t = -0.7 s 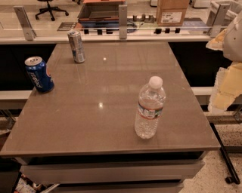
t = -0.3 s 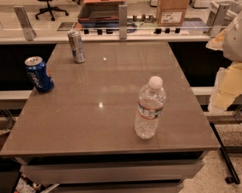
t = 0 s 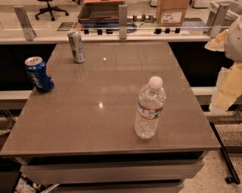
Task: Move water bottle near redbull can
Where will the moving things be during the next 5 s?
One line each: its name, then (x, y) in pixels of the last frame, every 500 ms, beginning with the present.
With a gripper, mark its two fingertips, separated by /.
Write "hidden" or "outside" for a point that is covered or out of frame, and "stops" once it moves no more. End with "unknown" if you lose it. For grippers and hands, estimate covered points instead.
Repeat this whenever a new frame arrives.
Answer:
clear plastic water bottle: (150, 109) (150, 109) (150, 109) (150, 109) (150, 109) (150, 109) (150, 109) (149, 108) (148, 105) (146, 97) (136, 74)
robot gripper: (205, 47)/(213, 111) (201, 56)/(216, 116) (194, 61)/(209, 121) (182, 64)/(194, 124) (165, 70)/(174, 126) (155, 75)/(161, 124) (150, 83)/(151, 116) (147, 88)/(145, 108) (146, 85)/(144, 105) (143, 77)/(141, 95) (131, 56)/(129, 70)

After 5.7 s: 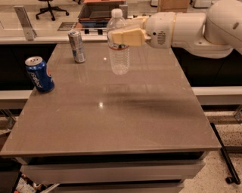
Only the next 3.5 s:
clear plastic water bottle: (119, 42) (105, 44) (92, 47) (89, 51) (87, 51) (87, 51) (90, 51) (93, 51)
robot gripper: (111, 26)/(109, 36) (97, 29)/(95, 38) (84, 32)/(81, 40) (81, 37)/(77, 45) (78, 37)/(75, 45) (79, 37)/(75, 45) (80, 35)/(74, 51) (82, 33)/(72, 56)

